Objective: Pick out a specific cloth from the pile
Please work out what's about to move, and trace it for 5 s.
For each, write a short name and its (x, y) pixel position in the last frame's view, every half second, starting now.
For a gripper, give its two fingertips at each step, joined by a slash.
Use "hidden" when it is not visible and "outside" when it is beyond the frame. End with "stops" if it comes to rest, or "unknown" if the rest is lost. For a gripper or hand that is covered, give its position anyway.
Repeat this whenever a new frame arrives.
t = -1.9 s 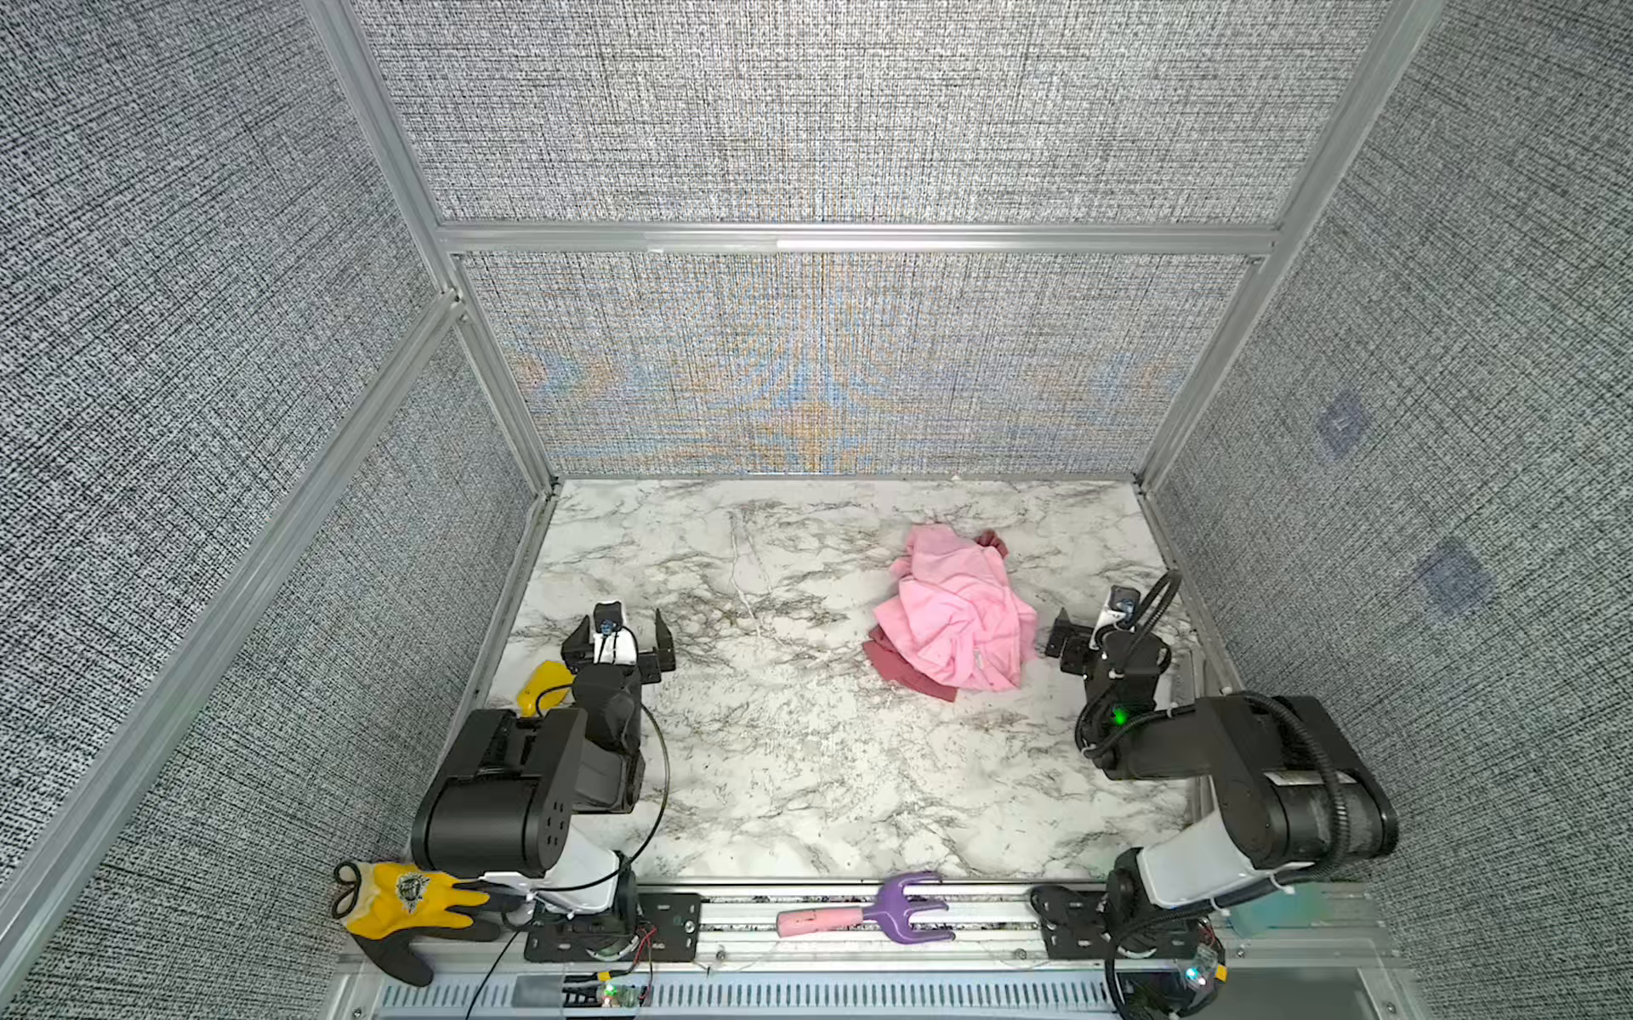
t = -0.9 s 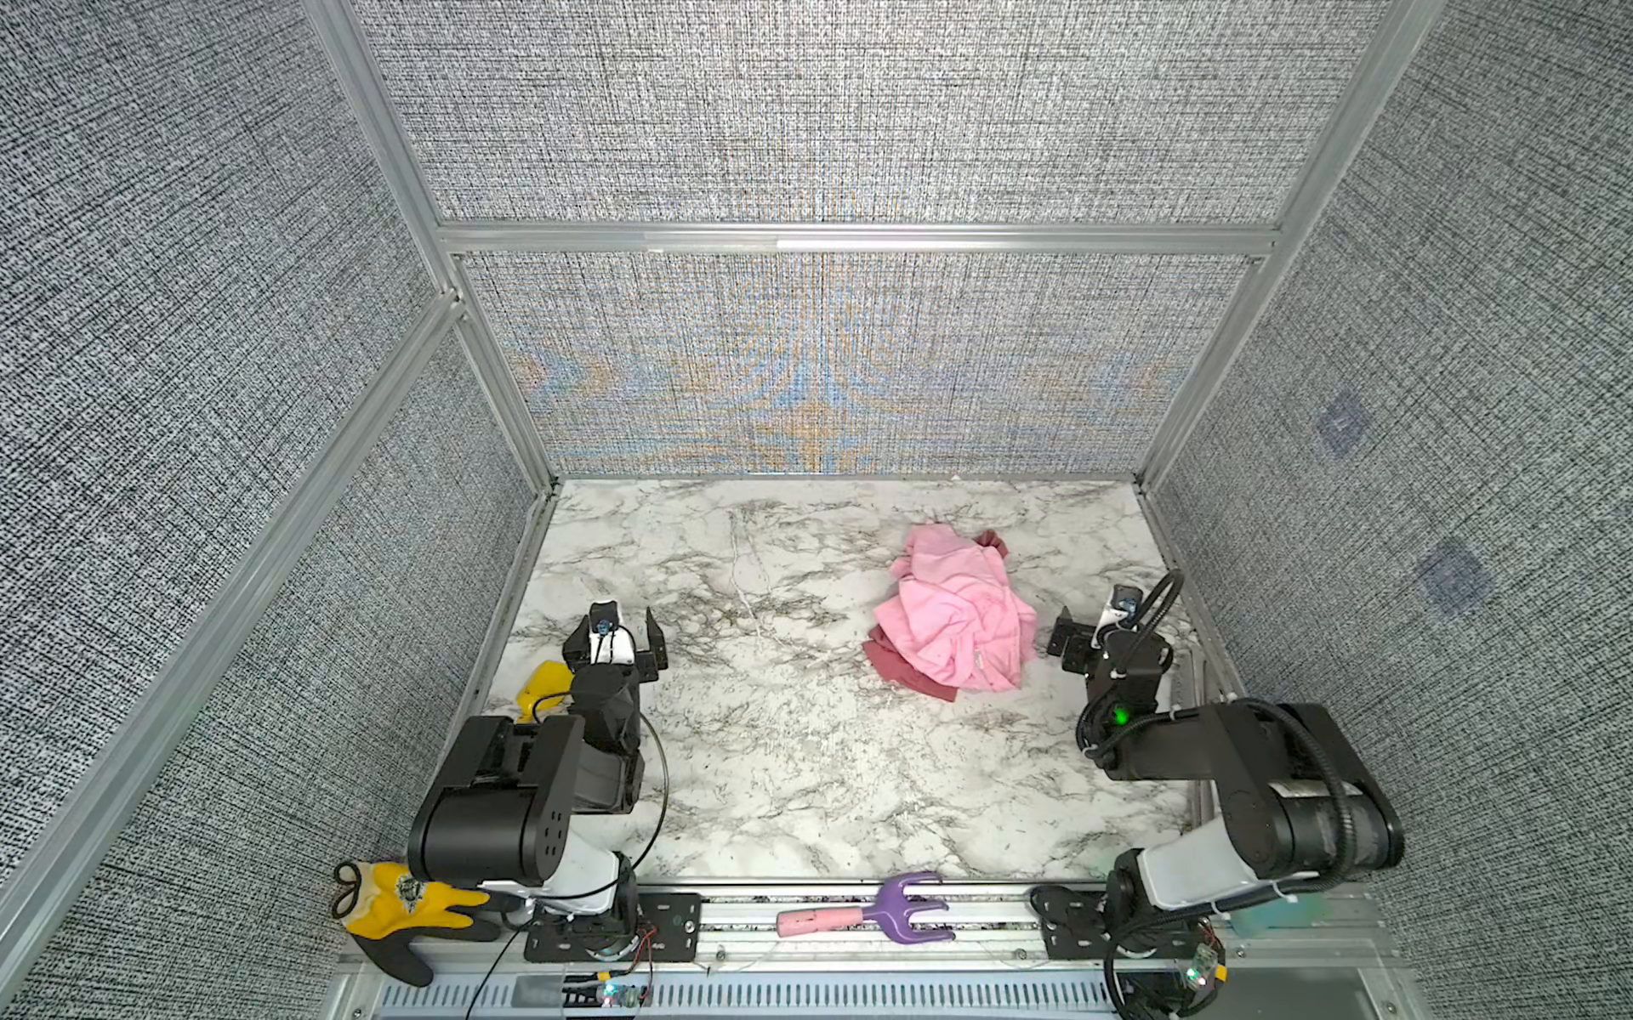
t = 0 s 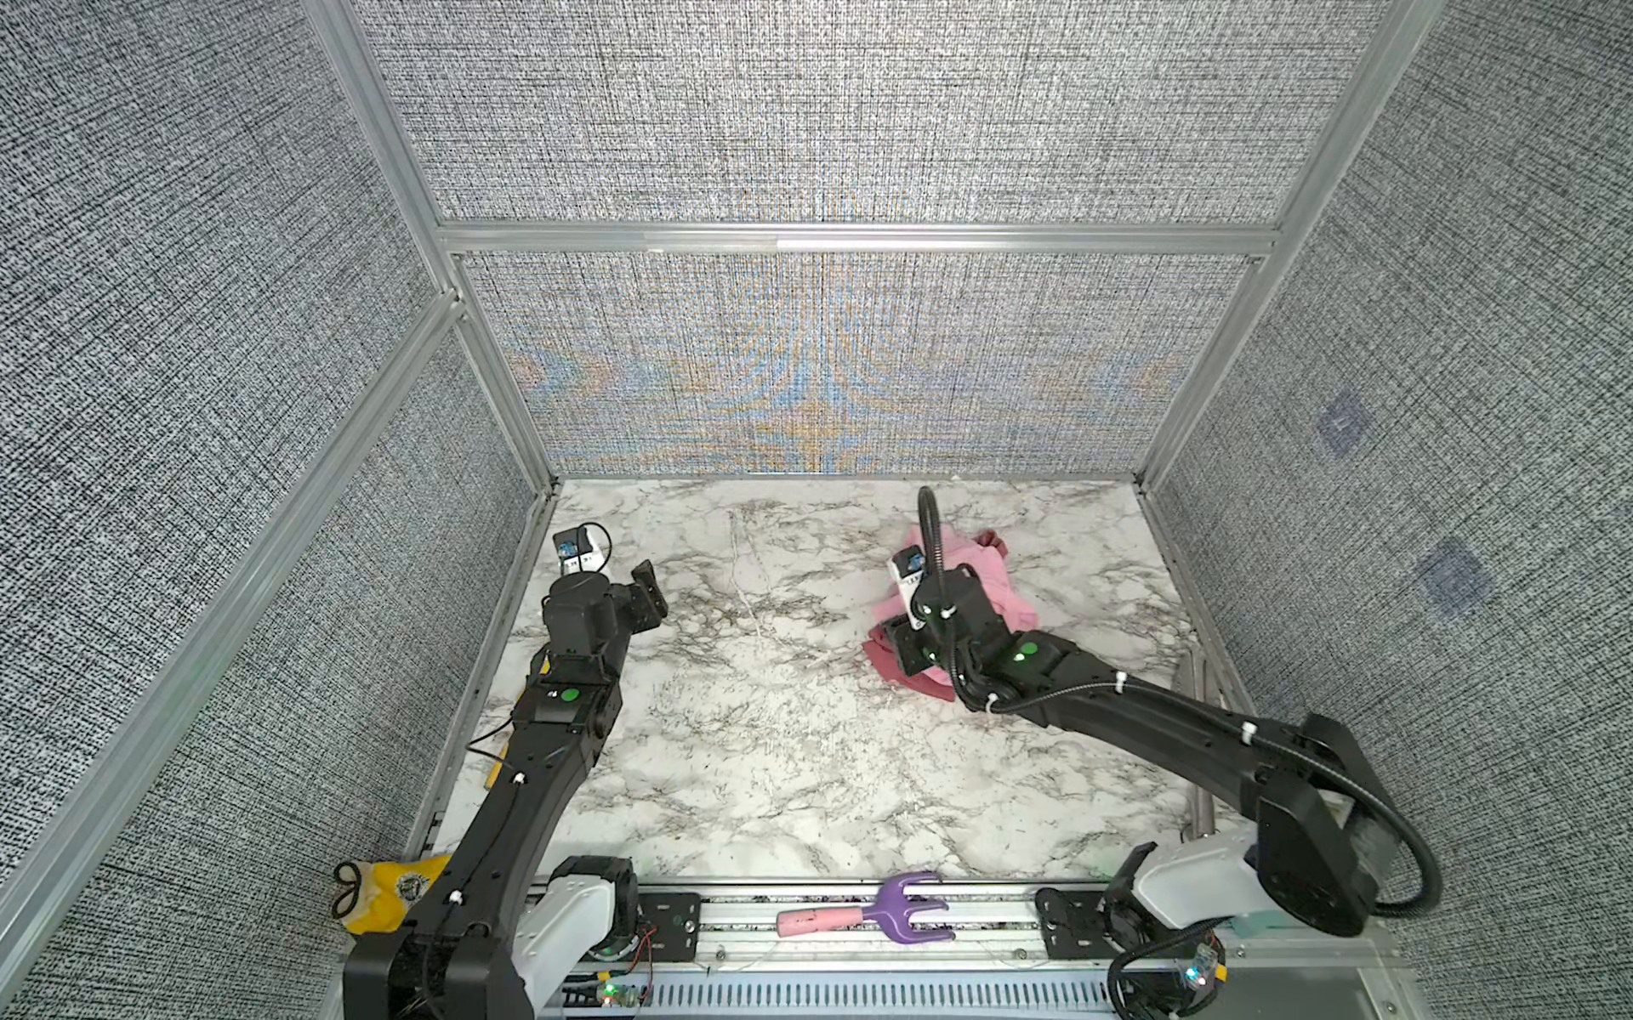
dark red cloth: (929, 632) (929, 632) (929, 632) (929, 632) (933, 630) (945, 617) (964, 589) (982, 535) (919, 497) (859, 504) (814, 571)
bright pink cloth: (957, 609) (957, 609) (957, 609) (957, 609) (960, 611) (986, 617) (1041, 617) (1084, 620) stops
pale mauve cloth: hidden hidden hidden hidden hidden (970, 634) (998, 627) (1011, 620) stops
right gripper: (888, 635)/(914, 640) (856, 653)/(877, 667) (861, 664)/(879, 671) (869, 668)/(878, 671) (877, 651)/(885, 653) (920, 591)/(927, 595) (990, 538)/(995, 546) (998, 436)/(1000, 444) (944, 339)/(947, 347) (879, 351)/(882, 359) (753, 451)/(755, 459)

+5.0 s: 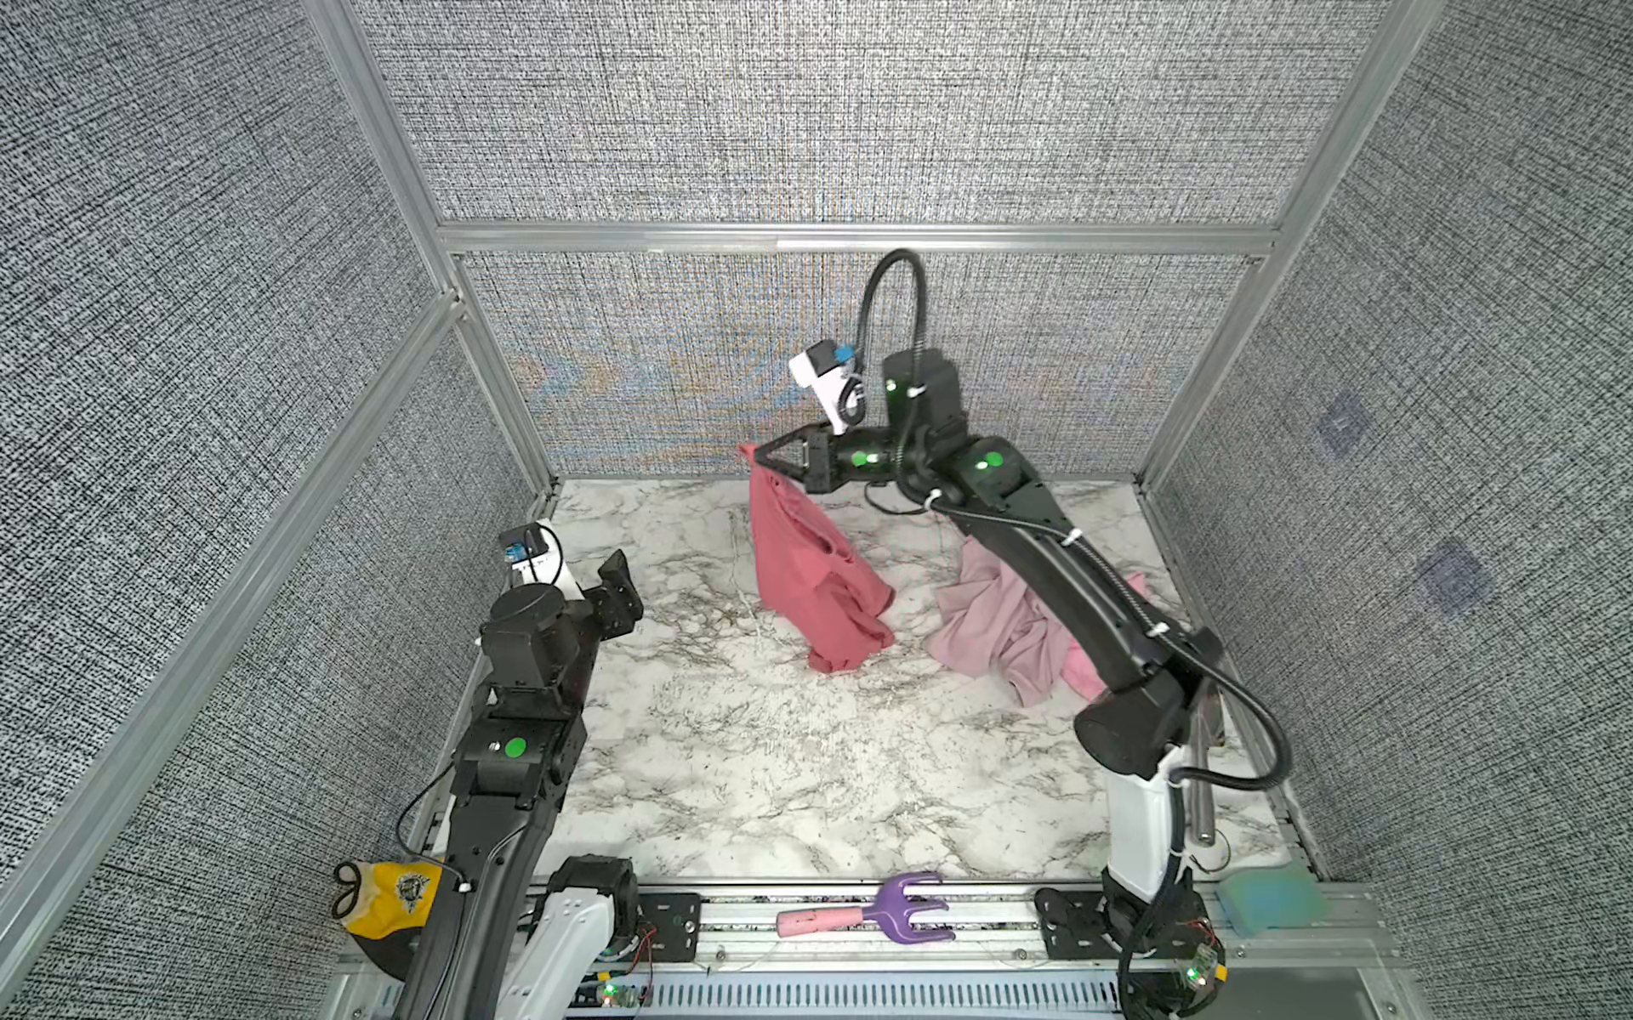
dark red cloth: (814, 571) (753, 627) (748, 635) (748, 633) (748, 632) (748, 635) (748, 637) (801, 629) (776, 627) (735, 641) (728, 645)
left gripper: (595, 556)/(622, 548) (589, 576)/(617, 569) (615, 574)/(643, 566) (777, 598)/(800, 593) (854, 611)/(875, 608) (865, 616)/(885, 614) (870, 617)/(878, 615) (863, 581)/(871, 581) (759, 594)/(766, 594) (672, 641)/(679, 639) (656, 653)/(672, 649)
right gripper: (753, 451)/(755, 459) (648, 566)/(651, 571) (704, 561)/(707, 569) (898, 568)/(900, 575) (961, 591)/(964, 598) (967, 599)/(970, 606) (965, 597)/(967, 605) (964, 588)/(967, 595) (962, 578)/(965, 585) stops

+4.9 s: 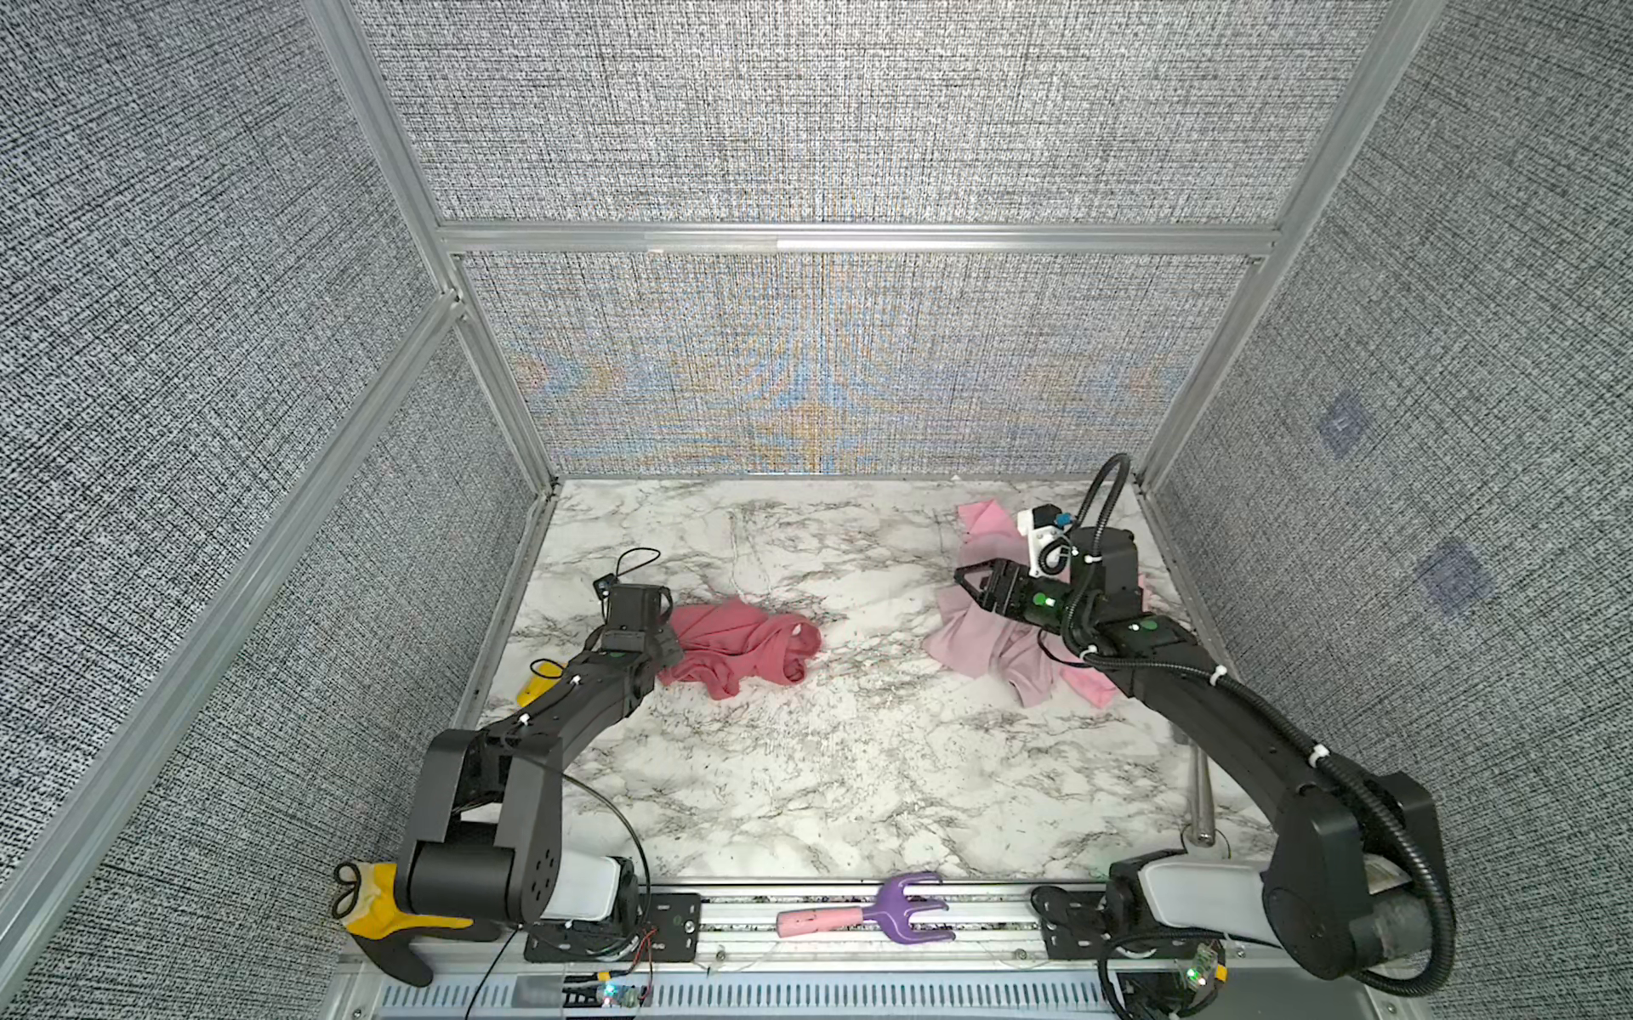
left gripper: (661, 663)/(674, 660) (643, 625)/(669, 617) (731, 649)/(756, 639) (784, 670)/(810, 660) (791, 677)/(809, 671) (801, 665)/(810, 662) (778, 633)/(786, 631) (709, 657)/(717, 654) (685, 677)/(697, 673) (678, 661)/(700, 652) (681, 673)/(707, 663)

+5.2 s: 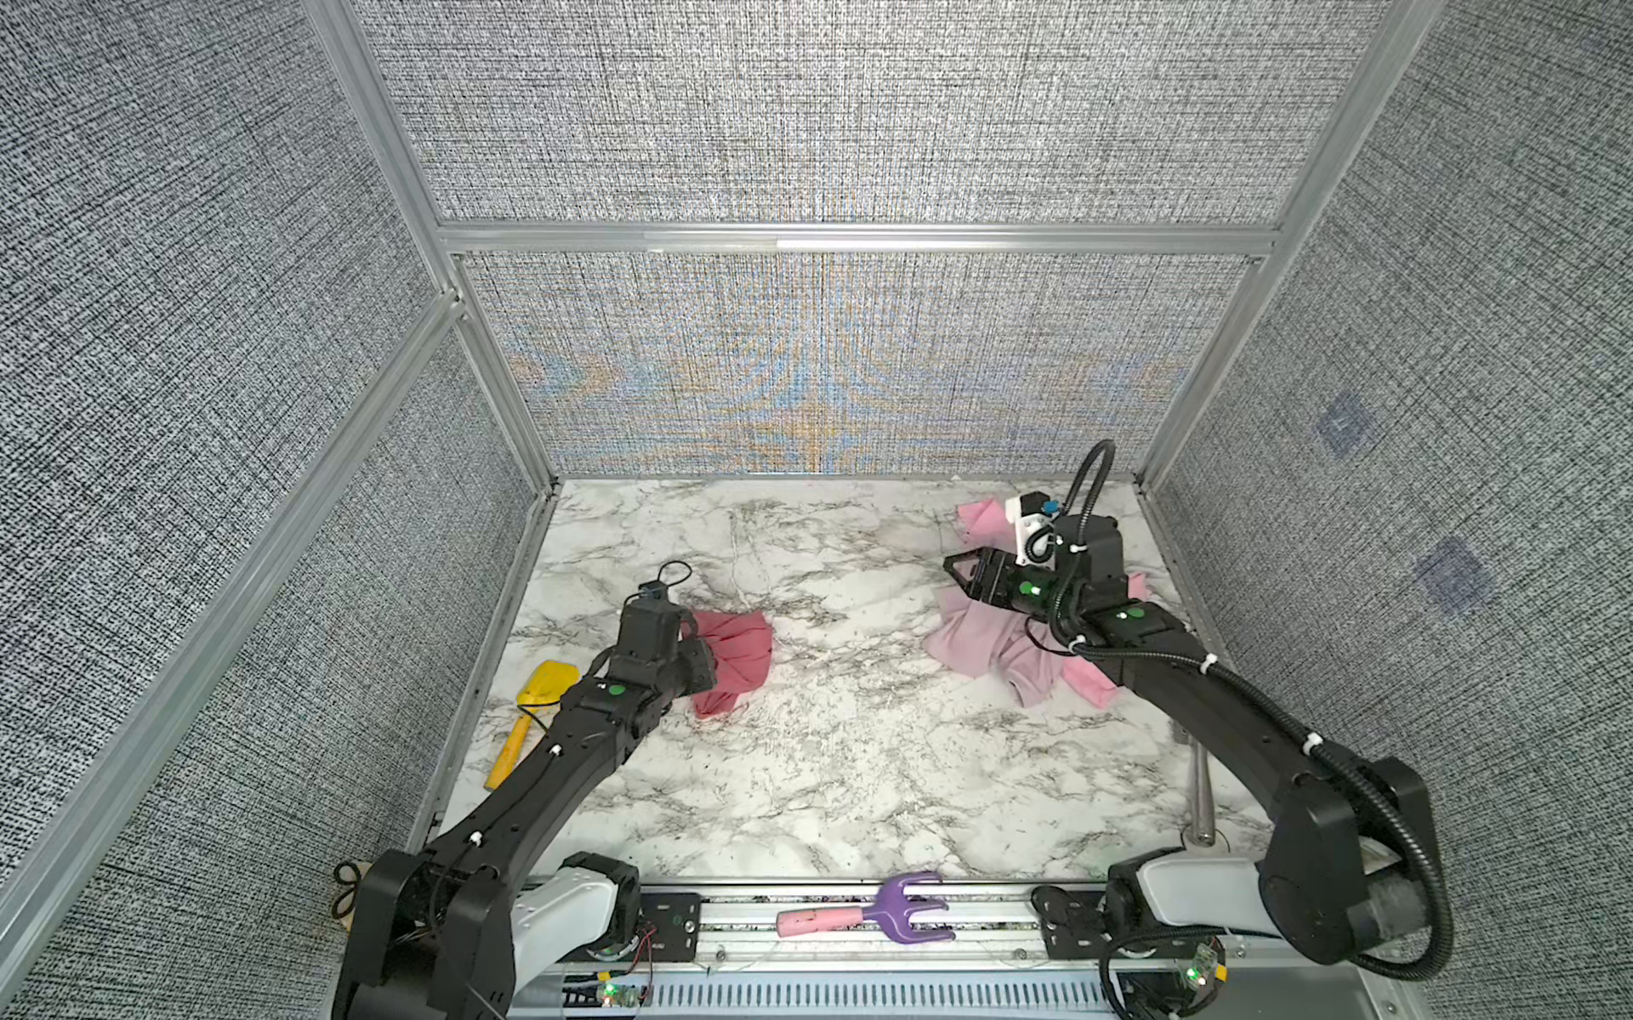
dark red cloth: (712, 655) (707, 650) (673, 616) (646, 592) stops
left gripper: (686, 688)/(712, 678) (712, 683)/(732, 673) (684, 642)/(704, 632) (661, 609)/(684, 599) (651, 576)/(679, 569) (635, 586)/(669, 581) (616, 625)/(652, 620) (593, 631)/(641, 625) (589, 624)/(644, 617) stops
right gripper: (942, 558)/(944, 566) (939, 558)/(942, 566) (939, 545)/(942, 553) (944, 533)/(947, 541) (1005, 520)/(1011, 528) (1049, 564)/(1061, 569) (1053, 598)/(1072, 603) (1054, 617)/(1085, 620) (1065, 615)/(1106, 620) (1067, 615)/(1115, 620) (1064, 615)/(1119, 620)

